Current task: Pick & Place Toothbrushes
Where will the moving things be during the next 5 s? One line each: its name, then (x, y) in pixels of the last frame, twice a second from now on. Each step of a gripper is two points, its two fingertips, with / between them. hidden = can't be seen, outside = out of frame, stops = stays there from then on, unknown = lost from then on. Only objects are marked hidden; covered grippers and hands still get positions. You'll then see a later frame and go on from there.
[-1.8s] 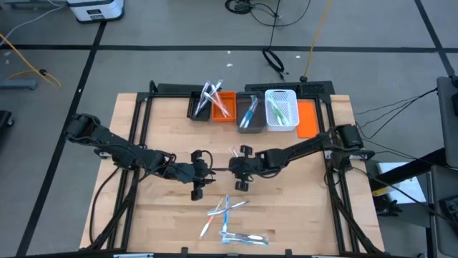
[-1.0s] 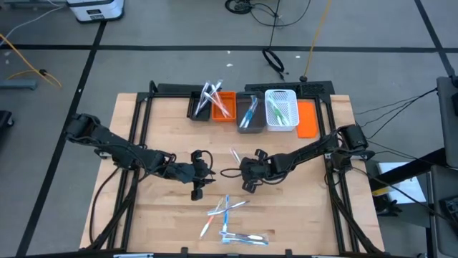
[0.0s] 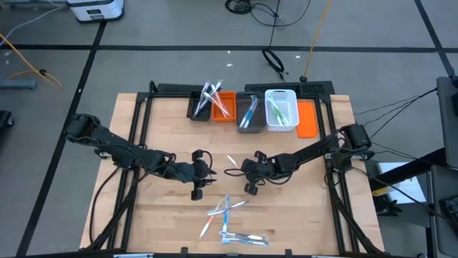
orange wrapped toothbrush: (239, 171) (232, 176) (230, 178) (230, 179) (228, 180) (226, 180) (224, 181) (224, 180) (222, 172) (221, 156) (224, 164)
robot's left gripper: (216, 174)/(216, 180) (218, 170)/(217, 176) (219, 172)/(219, 178) (222, 169)/(221, 174) (224, 167)/(224, 173) (223, 169)/(223, 171) (221, 170)/(221, 170) (220, 172)/(220, 172) (220, 164)/(220, 165) (223, 158)/(223, 158) (226, 166)/(226, 167)
robot's right gripper: (244, 174)/(244, 174) (238, 177)/(238, 177) (234, 181)/(234, 181) (232, 182)/(232, 182) (232, 184)/(232, 184) (232, 183)/(232, 183) (229, 178)/(229, 178) (227, 177)/(227, 171) (231, 178)/(230, 171) (231, 178)/(231, 171) (229, 171)/(229, 164)

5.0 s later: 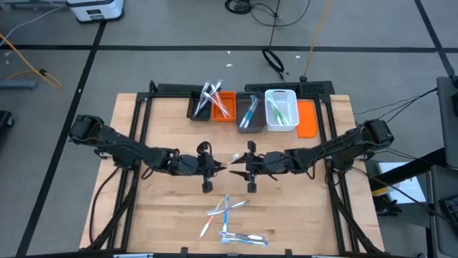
orange wrapped toothbrush: (224, 164) (226, 163) (228, 162) (230, 158) (234, 143) (234, 130) (231, 121) (230, 114) (228, 108) (227, 103) (227, 103)
robot's left gripper: (226, 166)/(226, 167) (228, 166)/(228, 166) (233, 166)/(233, 167) (227, 155)/(228, 160) (215, 150)/(217, 159) (211, 156)/(213, 164) (210, 141)/(214, 149) (215, 146)/(218, 154) (218, 150)/(221, 157) (217, 162)/(219, 170) (217, 162)/(219, 170)
robot's right gripper: (229, 171)/(229, 164) (228, 169)/(228, 162) (228, 165)/(228, 164) (228, 161)/(228, 160) (227, 150)/(227, 149) (226, 127)/(226, 127) (225, 127)/(225, 126) (232, 109)/(232, 109) (226, 103)/(226, 102) (228, 100)/(228, 99) (230, 103)/(230, 102)

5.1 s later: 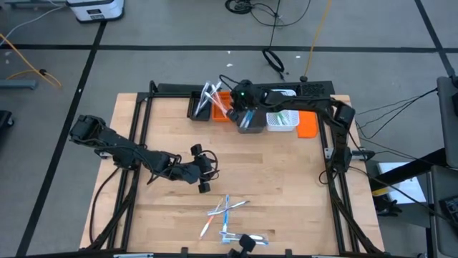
robot's right gripper: (231, 103)/(231, 103) (229, 106)/(230, 104) (226, 106)/(230, 100) (223, 111)/(227, 105) (221, 139)/(223, 132) (231, 174)/(232, 166) (237, 200)/(236, 192) (240, 209)/(239, 200) (240, 210)/(239, 201) (243, 211)/(242, 202) (243, 207)/(242, 206)

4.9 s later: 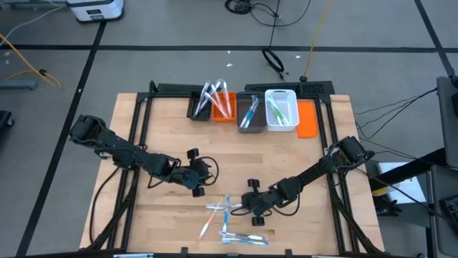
gray and white wrapped toothbrush: (228, 206) (228, 204) (235, 180) (233, 161) (226, 153) (219, 154) (213, 156) (208, 153) (203, 150) (196, 115) (191, 99)
robot's left gripper: (211, 167)/(213, 175) (211, 166)/(213, 174) (213, 166)/(215, 174) (221, 163)/(223, 172) (228, 157)/(230, 166) (230, 157)/(232, 167) (229, 157)/(231, 167) (231, 165)/(231, 165) (222, 149)/(222, 150) (209, 117)/(209, 117) (197, 106)/(197, 106)
robot's right gripper: (243, 207)/(242, 205) (243, 204)/(243, 204) (250, 183)/(250, 183) (249, 168)/(249, 168) (241, 159)/(241, 158) (232, 163)/(232, 162) (230, 163)/(231, 163) (230, 164)/(231, 163) (230, 166)/(232, 160) stops

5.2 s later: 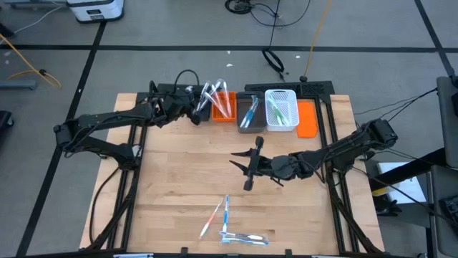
gray and white wrapped toothbrush: (189, 95) (192, 97) (195, 99) stops
robot's left gripper: (195, 101)/(195, 102) (199, 100)/(199, 100) (201, 102)/(201, 102) (199, 103)/(200, 103) (198, 102)/(199, 102) (197, 101)/(199, 102) (195, 99)/(201, 103) (191, 109)/(197, 114) (201, 133)/(204, 140) (204, 162)/(207, 170) (195, 169)/(198, 177)
robot's right gripper: (230, 160)/(231, 155) (230, 160)/(231, 155) (230, 161)/(232, 155) (230, 161)/(232, 155) (230, 161)/(232, 155) (230, 161)/(232, 155) (230, 161)/(232, 155) (230, 161)/(232, 155) (231, 162)/(232, 156) (230, 169)/(231, 163) (233, 190)/(232, 184)

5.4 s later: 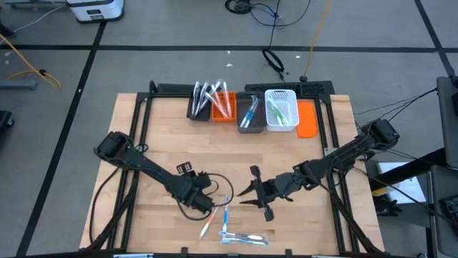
orange wrapped toothbrush: (211, 219) (211, 219) (211, 219) (211, 218) (211, 217) (210, 203) (211, 183) (218, 176) stops
robot's left gripper: (193, 175)/(195, 183) (201, 202)/(204, 210) (205, 214)/(207, 222) (207, 217)/(210, 224) (208, 215)/(209, 218) (207, 206)/(207, 206) (204, 184)/(204, 184) (211, 174)/(211, 174) (221, 172)/(222, 173) stops
robot's right gripper: (239, 201)/(237, 195) (246, 198)/(244, 193) (245, 196)/(243, 190) (245, 195)/(243, 190) (244, 196)/(243, 190) (244, 196)/(243, 190) (243, 193)/(242, 187) (236, 187)/(235, 181) (232, 179)/(232, 173) (230, 175)/(230, 169) (225, 171)/(225, 165)

